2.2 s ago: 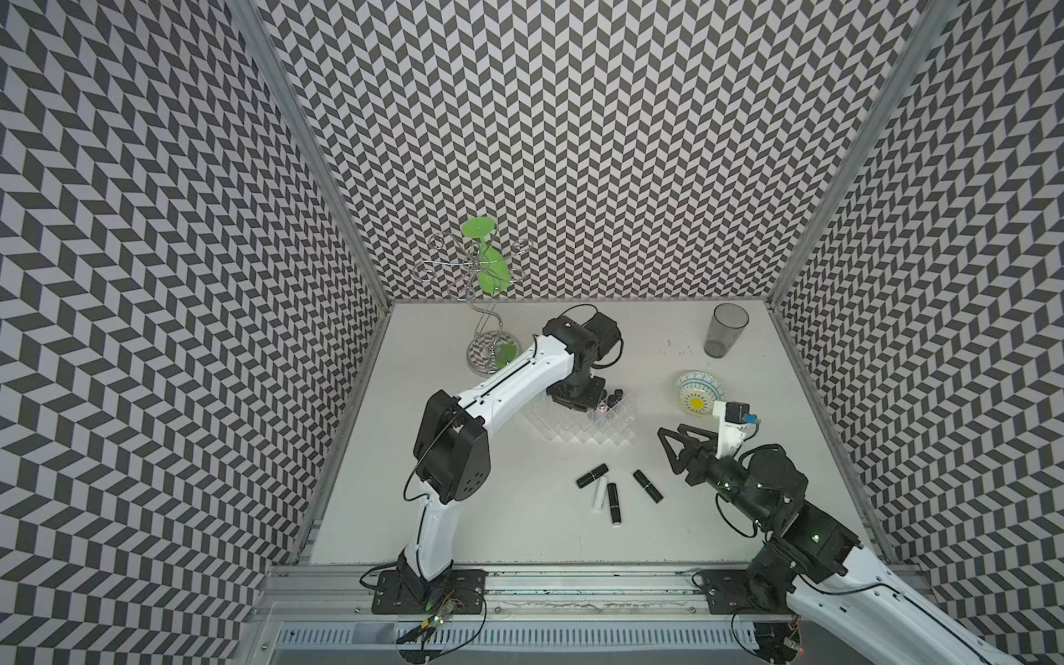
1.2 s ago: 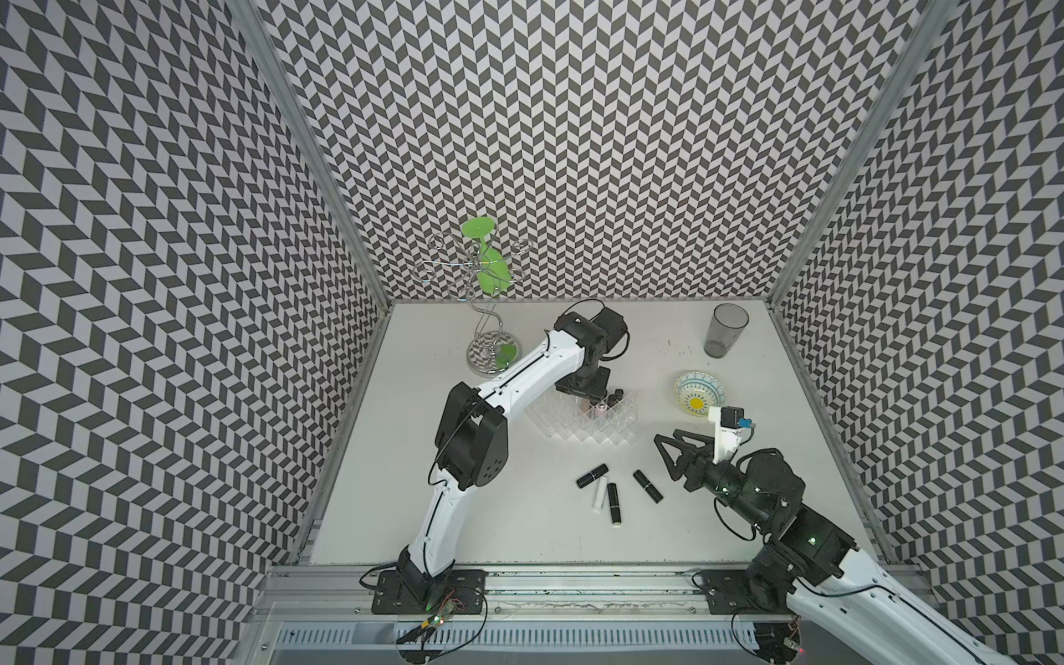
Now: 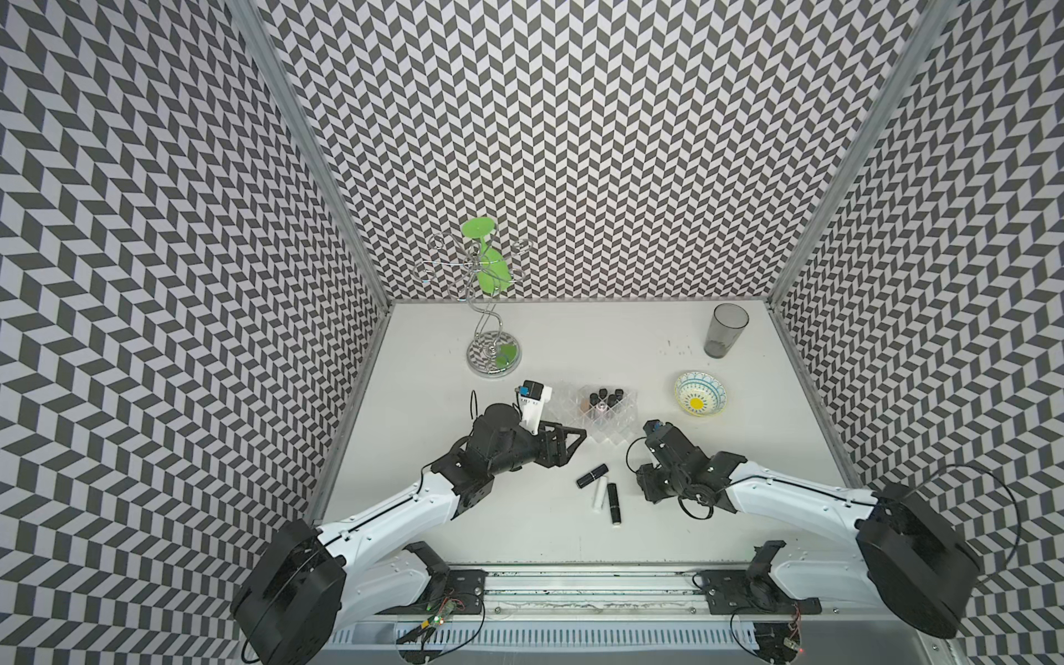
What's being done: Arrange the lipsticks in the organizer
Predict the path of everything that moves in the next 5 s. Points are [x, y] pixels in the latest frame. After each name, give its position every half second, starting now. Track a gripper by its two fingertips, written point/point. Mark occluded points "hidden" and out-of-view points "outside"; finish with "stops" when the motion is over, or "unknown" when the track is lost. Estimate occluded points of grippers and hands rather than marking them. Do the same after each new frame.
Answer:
black lipstick: [647, 485] [645, 479] [638, 453] [620, 452] [606, 450] [603, 431] [593, 458] [586, 464] [580, 464] [578, 446] [578, 453]
robot's left gripper: [563, 427]/[586, 434] [568, 440]/[587, 450] [573, 455]/[585, 476] [574, 453]/[588, 479] [574, 446]/[589, 472] [563, 437]/[581, 457] [584, 452]/[592, 473] [591, 462]/[595, 480] [590, 468]/[592, 475] [586, 451]/[590, 457] [582, 454]/[588, 459]
robot's right gripper: [638, 480]/[650, 478] [636, 472]/[644, 470] [631, 429]/[636, 426] [618, 429]/[621, 424] [610, 416]/[615, 412] [597, 418]/[601, 414] [587, 444]/[589, 439] [580, 452]/[581, 447] [575, 457]/[574, 447] [567, 427]/[576, 417] [569, 448]/[580, 440]

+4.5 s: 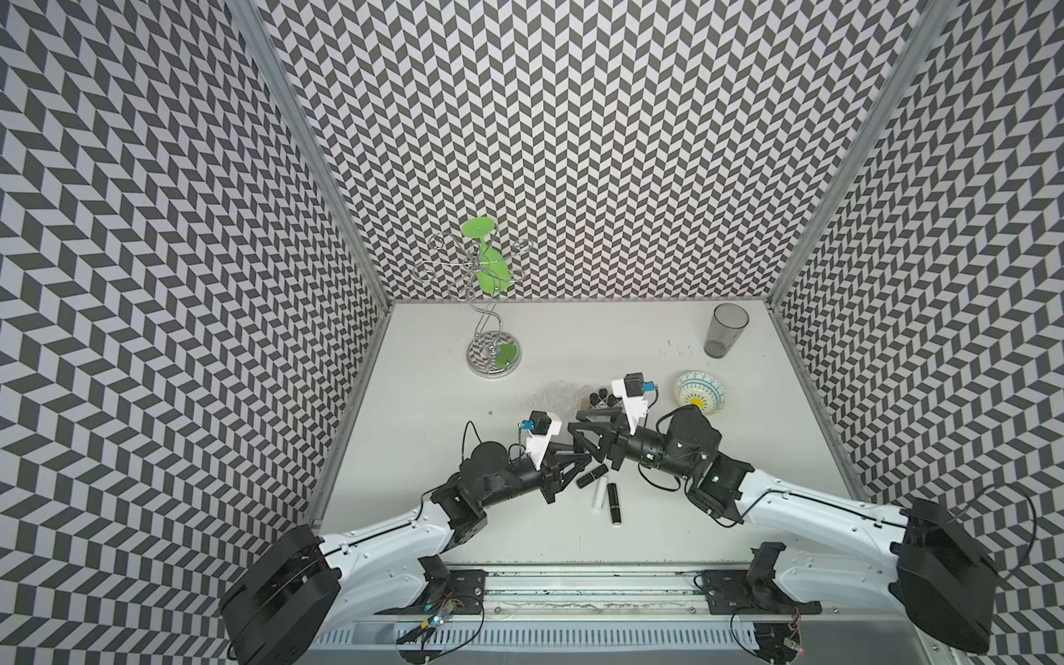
black lipstick: [578, 446] [578, 452] [579, 452] [580, 449] [612, 421] [625, 409] [622, 406] [622, 414] stops
robot's left gripper: [586, 451]/[591, 458] [582, 454]/[587, 459] [584, 453]/[589, 459] [580, 449]/[593, 462] [556, 433]/[586, 451] [557, 437]/[587, 454] [558, 439]/[588, 456] [560, 441]/[589, 458] [576, 459]/[602, 475] [573, 468]/[595, 479] [584, 468]/[595, 473]
robot's right gripper: [568, 427]/[576, 417] [569, 448]/[579, 440] [568, 443]/[580, 435] [573, 439]/[579, 435] [605, 402]/[613, 399] [620, 390]/[628, 388] [616, 387]/[624, 385] [615, 399]/[627, 396] [616, 391]/[634, 386] [630, 420]/[646, 415] [631, 426]/[646, 421]

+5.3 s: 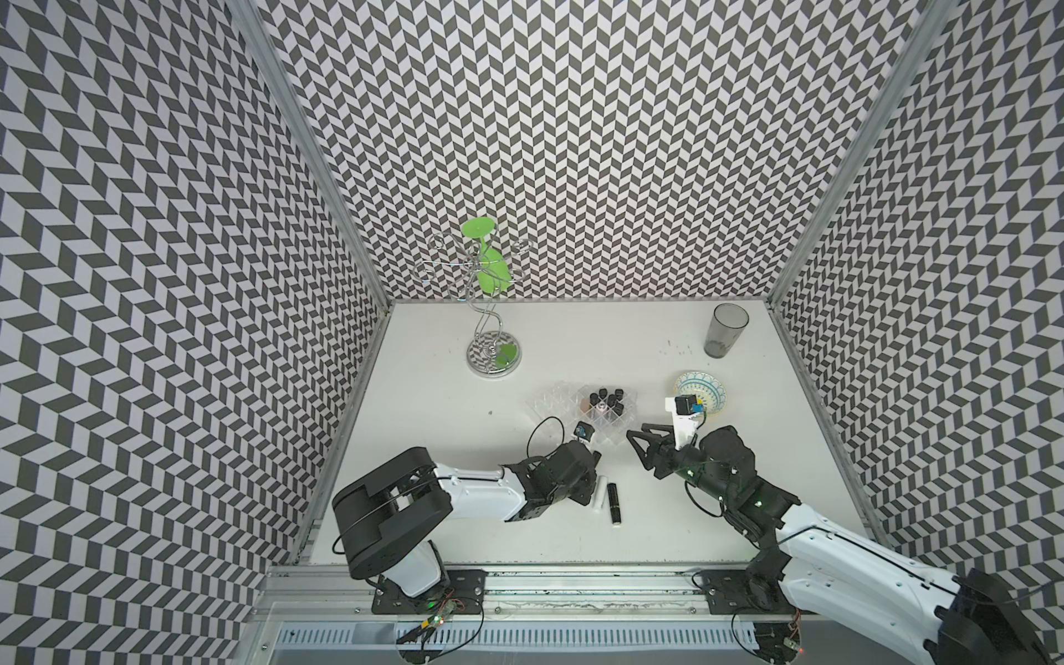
robot's right gripper: [627, 434]/[641, 428] [612, 456]/[622, 446] [597, 459]/[605, 452] [591, 453]/[596, 449] [599, 442]/[601, 439] [595, 447]/[597, 443] [589, 443]/[591, 440] [580, 443]/[582, 439] stops

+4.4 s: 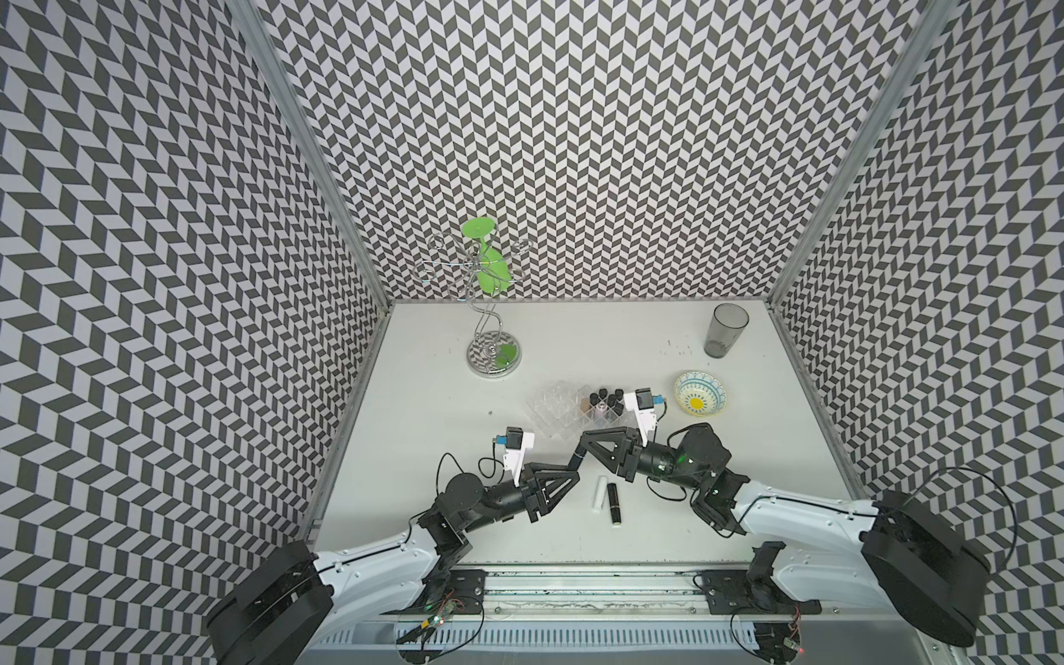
black lipstick: [577, 456] [577, 456] [578, 457] [579, 458] [581, 459] [580, 460] [578, 461] [578, 461] [578, 461] [579, 455] [575, 423]
robot's left gripper: [575, 471]/[579, 478] [573, 471]/[576, 477] [572, 471]/[577, 478] [571, 470]/[579, 479] [572, 468]/[578, 476] [573, 470]/[581, 478] [578, 473]/[583, 478] [577, 471]/[585, 480] [581, 474]/[586, 480] [583, 471]/[586, 475] [567, 426]/[573, 427]
robot's right gripper: [581, 438]/[583, 435] [582, 437]/[585, 434] [581, 438]/[584, 434] [582, 444]/[585, 440] [581, 444]/[583, 440] [579, 446]/[581, 442] [577, 447]/[579, 444] [577, 447]/[579, 443] [576, 446]/[578, 443] [575, 448]/[580, 440] [611, 411]/[626, 405]

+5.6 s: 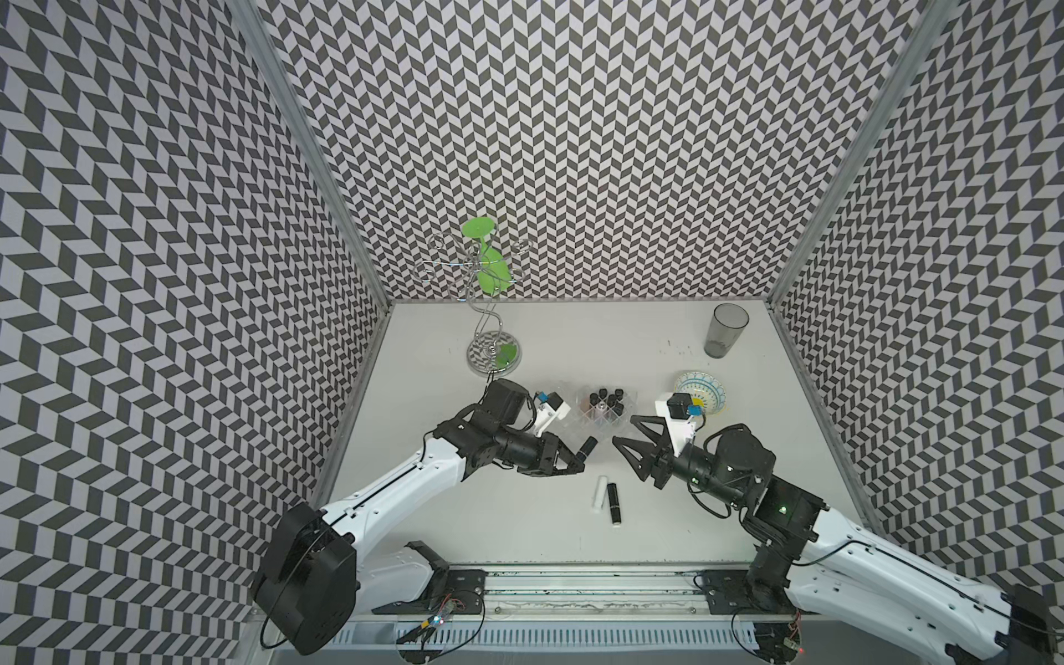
black lipstick: [583, 451] [581, 448] [580, 447] [579, 448] [577, 450] [576, 453] [576, 455] hidden hidden [626, 394] [633, 398]
robot's left gripper: [579, 469]/[584, 468] [579, 468]/[581, 464] [574, 467]/[576, 463] [573, 465]/[575, 461] [573, 464]/[575, 461] [571, 467]/[573, 463] [570, 468]/[571, 464] [569, 469]/[572, 459] [536, 433]/[544, 420] [518, 432]/[523, 435] [518, 425]/[527, 430]
robot's right gripper: [614, 438]/[631, 419] [609, 447]/[626, 386] [581, 518]/[573, 464] [580, 478]/[579, 439] [577, 467]/[576, 434] [574, 463]/[572, 439] [573, 458]/[572, 444] [574, 456]/[573, 445] [604, 401]/[609, 391] [631, 400]/[638, 395] [635, 396]/[642, 392]

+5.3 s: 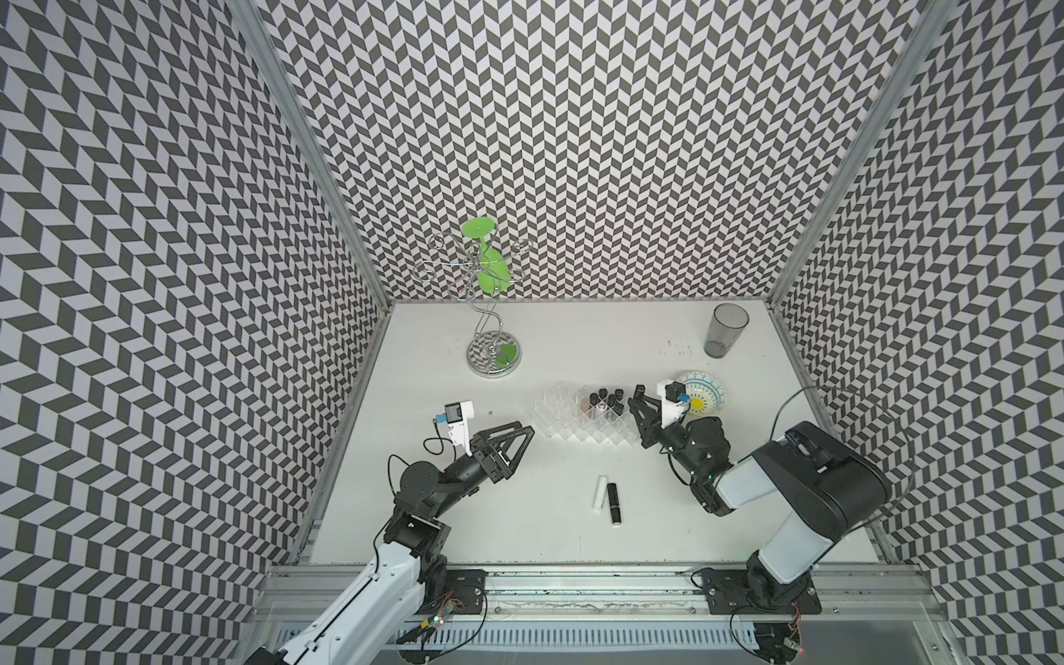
robot's left gripper: [520, 424]/[532, 429] [523, 423]/[538, 428] [525, 422]/[540, 427] [526, 420]/[541, 426] [526, 419]/[541, 426] [563, 430]/[583, 435] [584, 475]/[605, 483] [588, 482]/[605, 488] [588, 476]/[600, 479] [594, 471]/[600, 473] [594, 435]/[601, 437]
robot's right gripper: [630, 399]/[637, 396] [628, 392]/[635, 388] [623, 390]/[630, 387] [622, 392]/[628, 389] [620, 397]/[634, 390] [633, 377]/[659, 368] [642, 450]/[661, 445] [647, 456]/[665, 451] stops

